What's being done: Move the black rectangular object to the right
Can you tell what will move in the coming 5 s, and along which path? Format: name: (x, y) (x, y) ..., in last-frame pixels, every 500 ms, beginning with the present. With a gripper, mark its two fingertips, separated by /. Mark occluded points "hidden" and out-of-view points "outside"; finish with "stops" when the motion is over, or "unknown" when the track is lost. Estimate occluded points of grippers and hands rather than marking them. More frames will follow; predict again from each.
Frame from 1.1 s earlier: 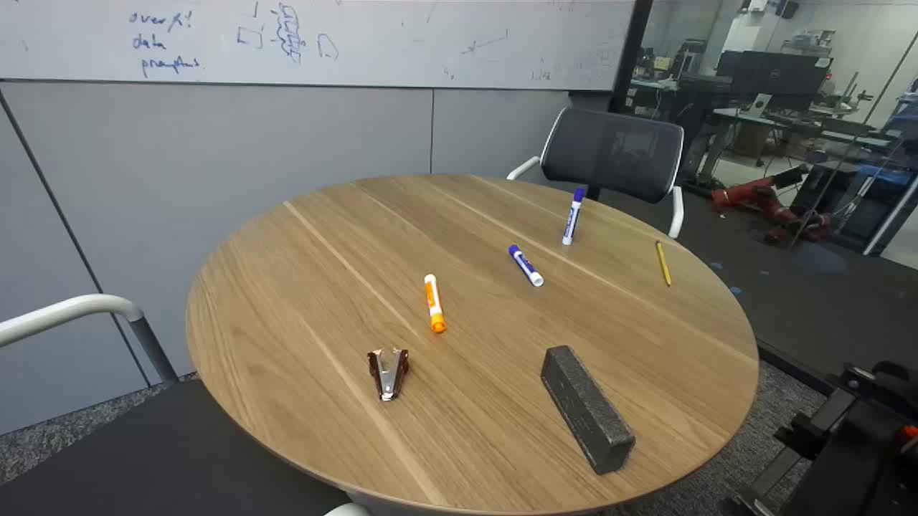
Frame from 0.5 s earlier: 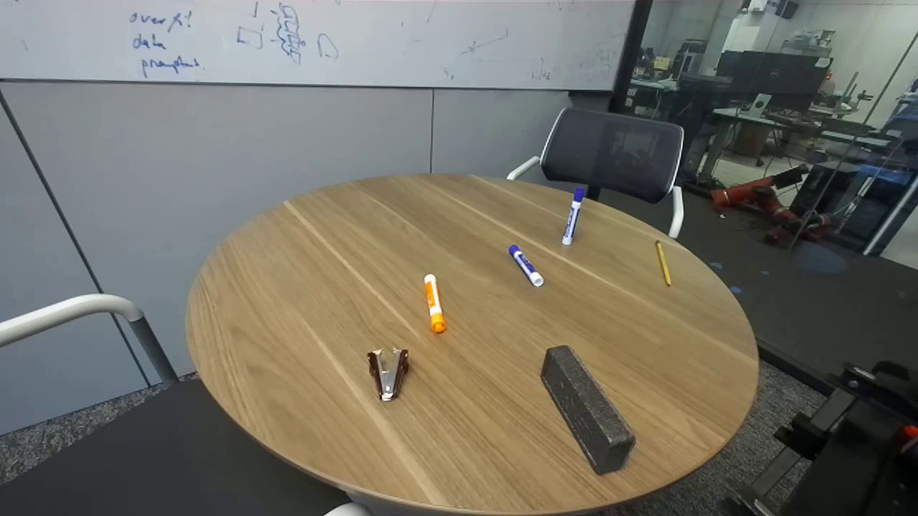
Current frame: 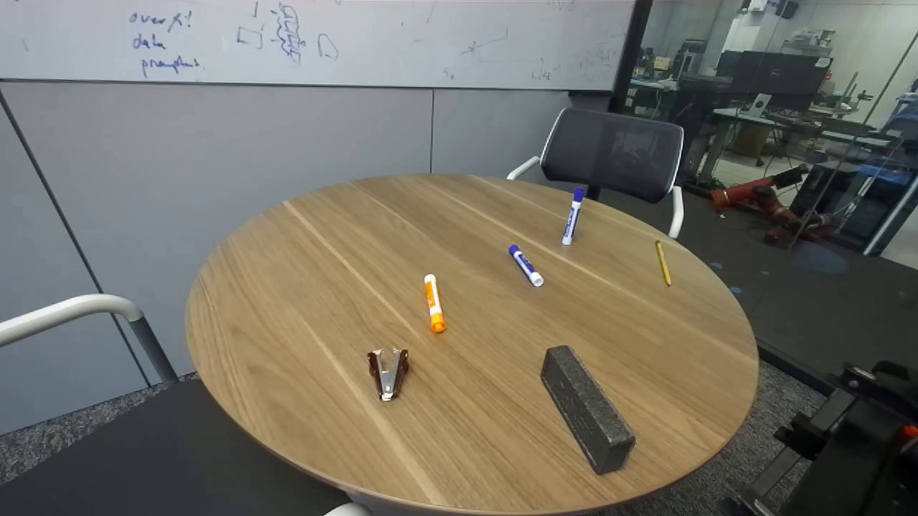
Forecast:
black rectangular eraser: (587, 410) (587, 410) (587, 410) (587, 410) (587, 410) (587, 410) (587, 410) (587, 410) (583, 411) (603, 391) (666, 318)
gripper: outside outside outside outside outside/(874, 59) (738, 242)/(664, 269) (682, 340)/(619, 371) (640, 370)/(579, 402) (600, 394)/(551, 418) (586, 392)/(566, 400) (679, 307)/(659, 310)

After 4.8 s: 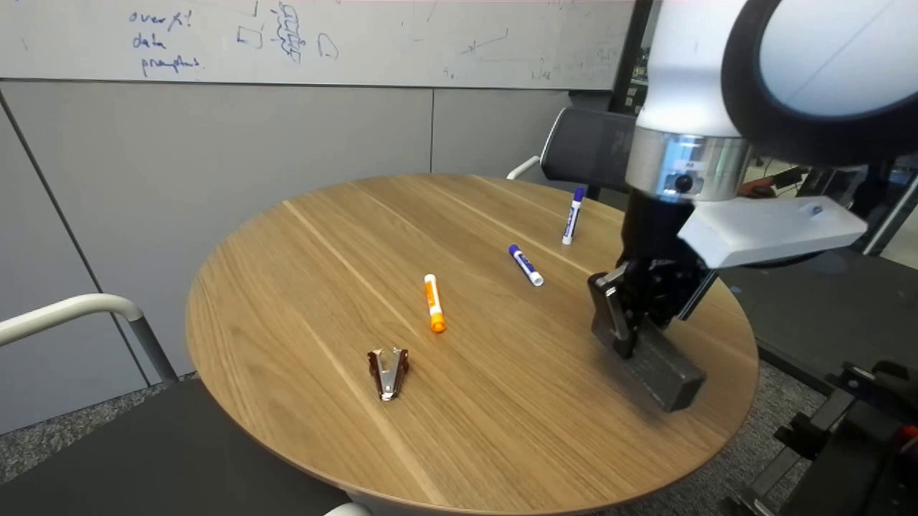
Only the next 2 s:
black rectangular eraser: (647, 354) (695, 264) (650, 274) (629, 277) (612, 278)
gripper: (644, 348)/(624, 354) (702, 261)/(682, 262) (653, 270)/(636, 270) (621, 279)/(603, 280) (643, 262)/(599, 269)

